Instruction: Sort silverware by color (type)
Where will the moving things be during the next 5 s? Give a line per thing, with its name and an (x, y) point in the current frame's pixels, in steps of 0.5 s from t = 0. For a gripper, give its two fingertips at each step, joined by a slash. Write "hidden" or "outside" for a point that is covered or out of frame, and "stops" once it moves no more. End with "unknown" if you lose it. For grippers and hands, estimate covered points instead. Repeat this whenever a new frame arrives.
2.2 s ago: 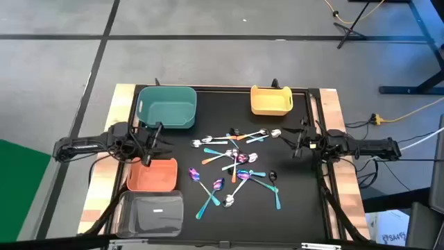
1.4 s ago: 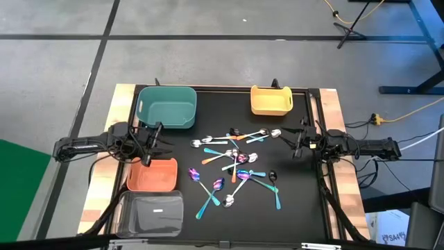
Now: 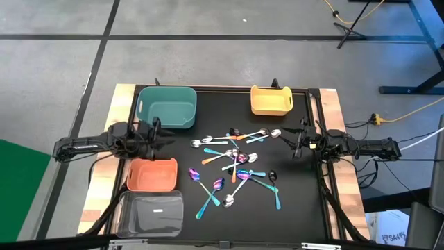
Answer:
robot's left gripper: (176, 135)/(175, 141) (172, 124)/(170, 133) (179, 116)/(178, 124) (211, 117)/(213, 125) (228, 120)/(230, 129) (229, 133)/(230, 142) (223, 140)/(223, 149) (219, 140)/(220, 148) (217, 142)/(218, 150) (217, 144)/(218, 149) (218, 146)/(218, 147)

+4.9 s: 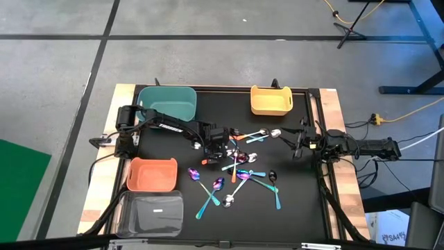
silver spoon with white handle: (210, 144) (209, 145) (211, 142) (219, 135) (209, 117) (200, 103) (188, 96) (172, 102) (172, 109) (170, 111) (169, 113)
robot's left gripper: (218, 145)/(218, 147) (218, 146)/(218, 147) (222, 145)/(222, 146) (230, 136)/(230, 137) (230, 117)/(230, 118) (209, 101)/(209, 102) (196, 94)/(197, 95) (181, 99)/(181, 100) (181, 108)/(181, 109) (179, 110)/(179, 111) (178, 111)/(178, 112)

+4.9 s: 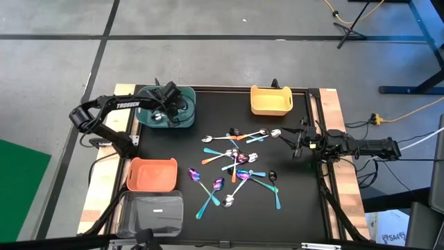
robot's left gripper: (178, 112)/(178, 113) (178, 110)/(179, 113) (181, 106)/(182, 110) (179, 94)/(182, 98) (188, 110)/(190, 114) (195, 126)/(196, 131) (197, 134)/(197, 139) stops
robot's right gripper: (279, 136)/(281, 128) (279, 135)/(281, 128) (285, 130)/(287, 122) (293, 121)/(294, 113) (273, 114)/(277, 106) (258, 123)/(260, 116) (254, 132)/(255, 125) (252, 135)/(252, 128) (254, 137)/(254, 130) stops

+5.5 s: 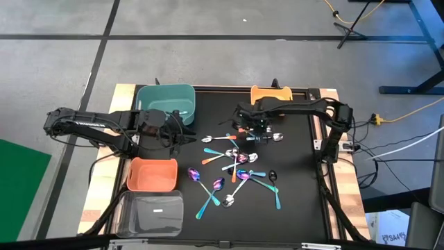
silver spoon with orange handle: (255, 130) (261, 111) (269, 98) (272, 95) (269, 98) (268, 102) stops
robot's left gripper: (196, 135)/(197, 140) (196, 135)/(197, 140) (196, 135)/(197, 140) (196, 134)/(197, 139) (196, 134)/(197, 139) (196, 134)/(197, 139) (196, 134)/(197, 139) (196, 134)/(197, 139) (196, 134)/(197, 139) (196, 134)/(197, 139) (194, 125)/(195, 130)
robot's right gripper: (257, 130)/(257, 130) (259, 112)/(259, 112) (269, 93)/(269, 93) (269, 100)/(269, 100) (267, 100)/(267, 100) (269, 104)/(269, 104) (269, 104)/(269, 104) (268, 105)/(269, 102) (272, 101)/(274, 98) (271, 94)/(272, 91) (246, 92)/(246, 88)

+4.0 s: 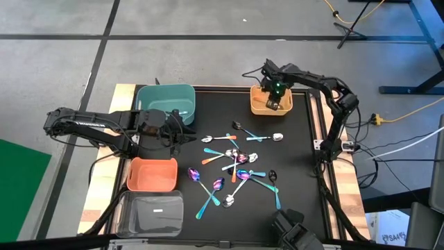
silver spoon with white handle: (265, 138) (265, 138) (265, 138) (265, 138) (265, 138) (265, 138) (265, 138) (265, 138) (265, 138) (262, 136) (254, 131)
robot's left gripper: (196, 134)/(197, 139) (196, 134)/(197, 139) (194, 125)/(195, 130) (193, 120)/(195, 125) (196, 122)/(198, 127) (197, 128)/(198, 133) stops
robot's right gripper: (272, 101)/(274, 98) (271, 94)/(272, 91) (246, 92)/(246, 88) (240, 93)/(241, 89) (248, 132)/(248, 128) (262, 146)/(262, 142) (269, 143)/(269, 139) (264, 139)/(264, 135) (266, 139)/(266, 136) (266, 139)/(266, 138) (256, 132)/(256, 132)

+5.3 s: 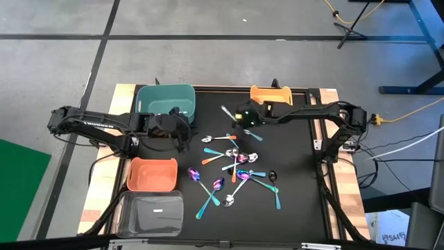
silver spoon with white handle: (236, 119) (222, 110) (212, 106) (209, 111) (208, 116) (207, 121) (207, 122) (207, 123) (206, 123) (205, 124) (196, 112)
robot's left gripper: (197, 127)/(199, 133) (201, 104)/(205, 107) (202, 100)/(205, 104) (205, 105)/(207, 109) (207, 108)/(209, 112) (209, 114)/(210, 118) (209, 115)/(210, 116) (209, 116)/(209, 117) (209, 116)/(209, 117) (207, 118)/(208, 119) (200, 105)/(201, 106)
robot's right gripper: (235, 122)/(235, 122) (213, 109)/(213, 109) (209, 110)/(209, 110) (208, 114)/(208, 114) (207, 120)/(207, 120) (206, 125)/(206, 125) (206, 125)/(206, 125) (206, 127)/(206, 125) (207, 130)/(208, 125) (219, 141)/(220, 137) (226, 140)/(229, 135)

